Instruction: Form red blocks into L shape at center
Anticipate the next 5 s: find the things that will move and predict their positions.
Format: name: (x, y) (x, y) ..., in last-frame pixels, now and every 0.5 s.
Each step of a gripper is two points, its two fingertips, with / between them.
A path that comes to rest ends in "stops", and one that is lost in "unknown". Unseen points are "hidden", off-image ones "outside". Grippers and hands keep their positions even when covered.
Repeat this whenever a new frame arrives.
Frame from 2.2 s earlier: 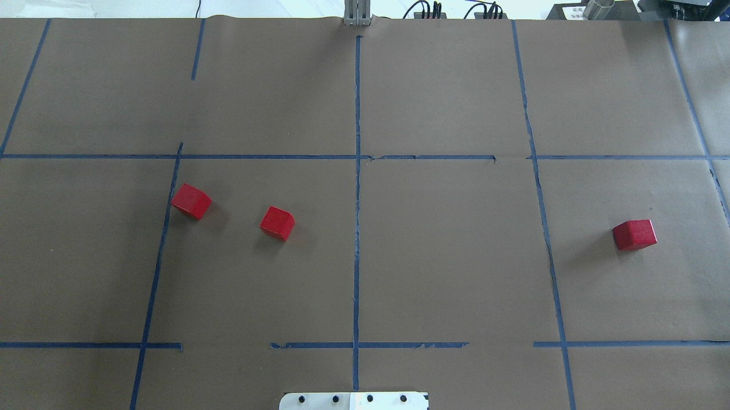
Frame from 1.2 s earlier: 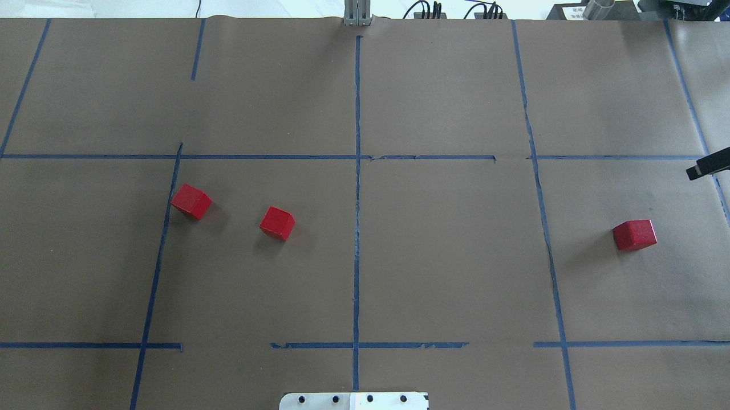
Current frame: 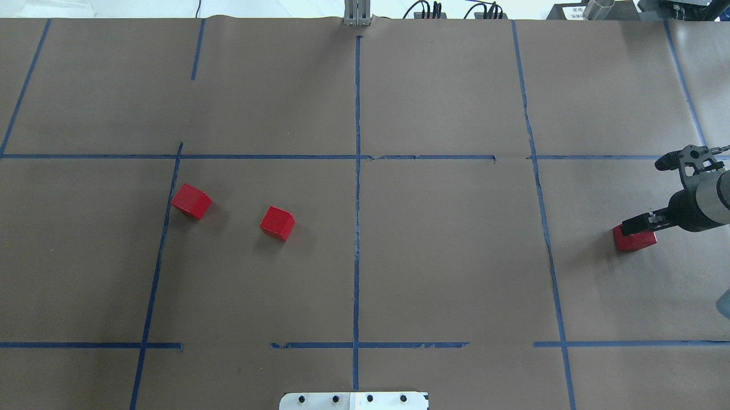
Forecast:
red cube: (634, 235) (634, 235) (632, 233) (589, 213) (484, 211) (392, 227) (358, 238) stops
robot's right gripper: (623, 231)/(662, 223) (619, 240)/(657, 231) (621, 241)/(643, 236) (587, 224)/(610, 218) (467, 213)/(492, 208) (369, 233)/(394, 231) (344, 244)/(369, 243) (338, 243)/(363, 243) (335, 244)/(368, 244) (332, 229)/(376, 229) (372, 171)/(417, 170)

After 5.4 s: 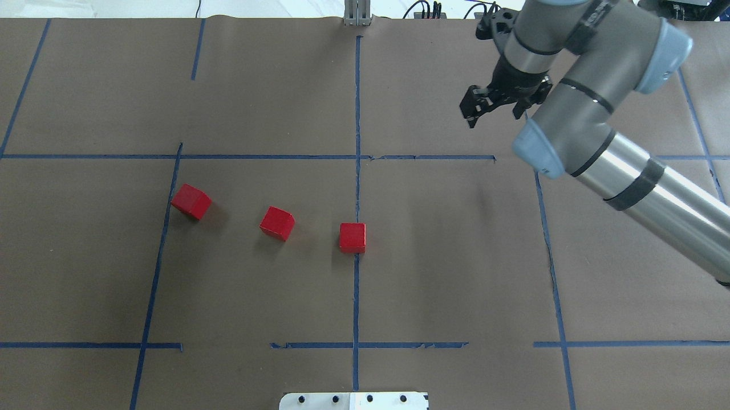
red cube: (277, 223) (277, 223) (277, 223) (277, 223) (277, 223) (277, 223) (277, 223) (277, 223) (283, 213) (314, 188) (340, 190)
robot's left gripper: outside outside (55, 131)/(88, 145) (184, 157)/(223, 169) (246, 183)/(286, 193) (252, 202)/(292, 213) (257, 212)/(296, 223) (265, 217)/(301, 227) (270, 206)/(294, 212) (301, 183)/(326, 186) (334, 187)/(358, 188)
robot's right gripper: (472, 126)/(513, 117) (622, 136)/(660, 118) outside outside outside stops

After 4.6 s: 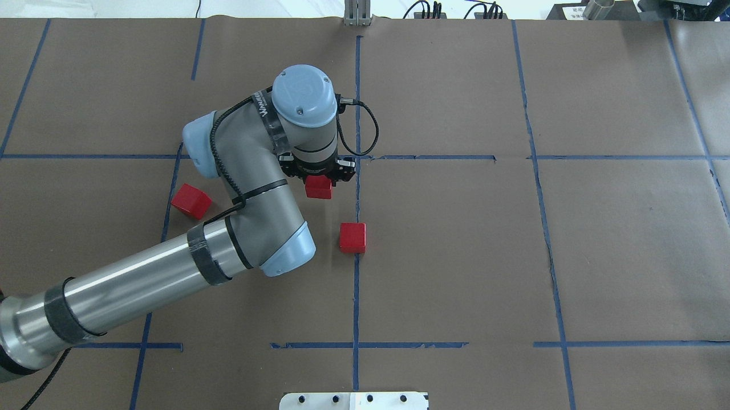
red cube: (319, 184) (342, 193) (353, 206) (354, 212) stops
robot's left gripper: (308, 182)/(333, 184) (336, 190)/(360, 191) (342, 203)/(366, 204) (343, 210)/(367, 211) (344, 215)/(368, 216) (344, 216)/(367, 217) (337, 215)/(371, 217) (335, 208)/(376, 210) (328, 173)/(373, 172) (254, 162)/(297, 167) (200, 163)/(239, 176)

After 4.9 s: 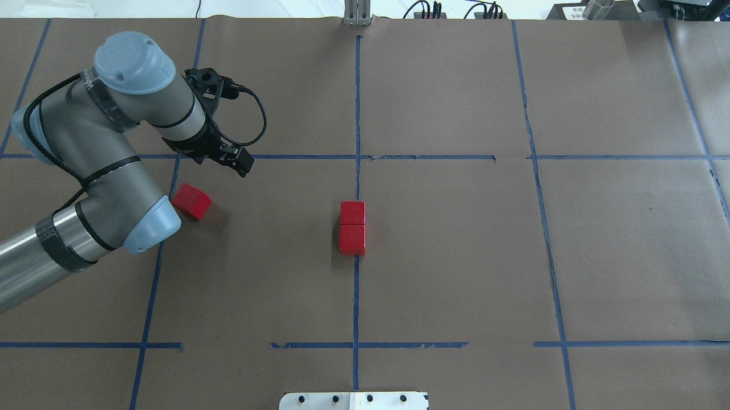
red cube: (192, 202) (192, 202) (192, 202) (192, 202) (192, 202) (195, 204) (210, 195) (234, 186) (260, 184) (292, 193) (321, 204)
robot's left gripper: (206, 162)/(246, 174) (181, 169)/(220, 183) (173, 175)/(212, 188) (174, 181)/(212, 195) (179, 193)/(216, 206) (182, 199)/(216, 211) (199, 194)/(222, 200) (220, 188)/(247, 179) (250, 193)/(267, 171) (299, 203)/(305, 179) (319, 217)/(324, 193)

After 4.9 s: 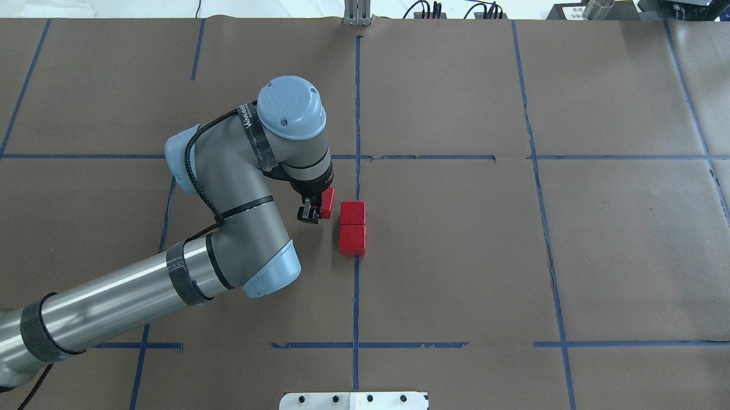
robot's left gripper: (317, 216)/(323, 192) (323, 223)/(328, 199) (323, 227)/(327, 204) (322, 228)/(325, 205) (323, 228)/(328, 205) (326, 228)/(330, 205) (327, 227)/(331, 204) (323, 232)/(331, 201) (318, 232)/(333, 194) (294, 225)/(315, 186) (207, 213)/(248, 188)

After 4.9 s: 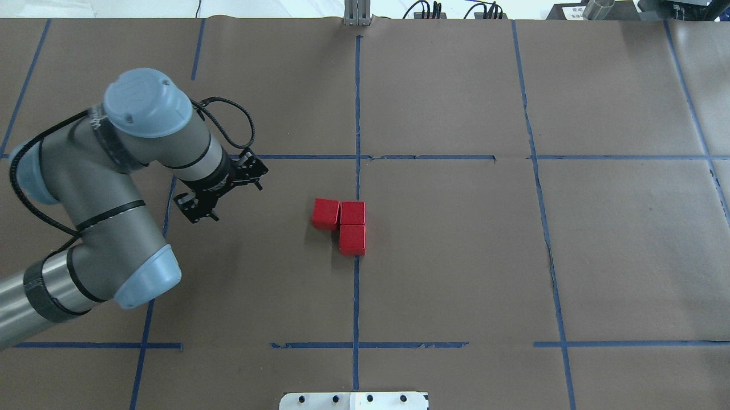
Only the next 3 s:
robot's left gripper: (222, 217)/(261, 188) (119, 189)/(166, 183) outside/(33, 168) outside outside outside outside

